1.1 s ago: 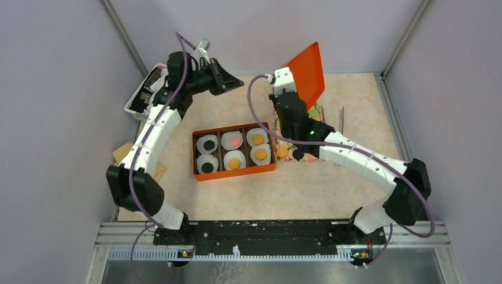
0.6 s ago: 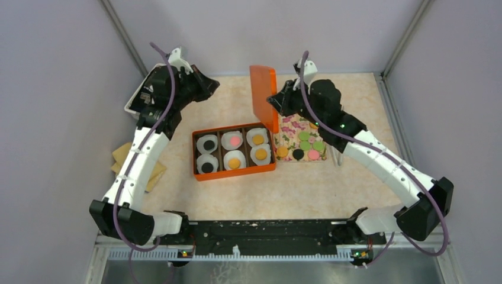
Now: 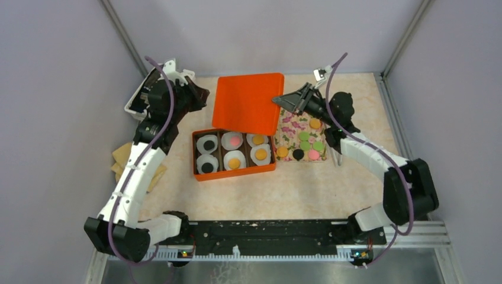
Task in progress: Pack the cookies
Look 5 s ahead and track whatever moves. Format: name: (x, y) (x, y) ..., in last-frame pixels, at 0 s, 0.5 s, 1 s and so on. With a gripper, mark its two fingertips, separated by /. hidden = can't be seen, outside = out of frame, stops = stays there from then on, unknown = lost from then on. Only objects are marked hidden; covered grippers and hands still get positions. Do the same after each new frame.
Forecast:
orange box lid: (248, 104) (235, 132) (231, 140) (228, 130) (224, 136) (221, 149) (227, 144) (233, 143) stops
robot's left gripper: (208, 91)/(208, 91) (209, 111)/(209, 111) (208, 120)/(208, 120) (209, 121)/(209, 121) (209, 121)/(209, 121) (210, 122)/(210, 122) (215, 126)/(215, 126) (229, 151)/(229, 151) (230, 153)/(230, 153) (232, 152)/(232, 152) (236, 154)/(236, 154)
robot's right gripper: (272, 98)/(272, 99) (262, 118)/(262, 118) (262, 124)/(261, 125) (260, 111)/(260, 112) (253, 118)/(253, 119) (252, 129)/(252, 129) (259, 128)/(259, 128) (264, 129)/(264, 130) (269, 126)/(268, 132) (274, 123)/(274, 128) (280, 121)/(282, 126)

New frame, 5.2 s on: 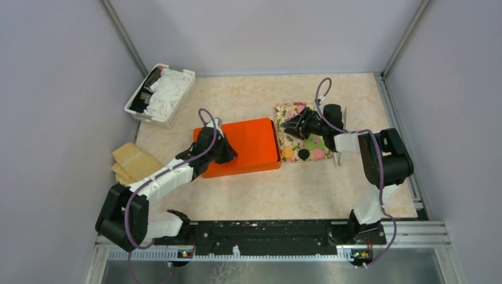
robot's left gripper: (237, 154)/(237, 154) (216, 134)/(216, 134) (183, 159)/(184, 159) (186, 165)/(186, 165) (193, 154)/(193, 154) (194, 151)/(194, 151) (198, 150)/(198, 150) (198, 151)/(198, 151) (199, 150)/(199, 150) (194, 143)/(206, 137) (196, 129)/(218, 123)
robot's right gripper: (282, 125)/(285, 129) (297, 123)/(297, 123) (291, 131)/(291, 131) (291, 138)/(291, 138) (279, 143)/(280, 143) (281, 142)/(281, 142) (294, 125)/(295, 125) (278, 138)/(279, 138) (279, 147)/(279, 147) (280, 135)/(286, 134) (285, 124)/(308, 120)

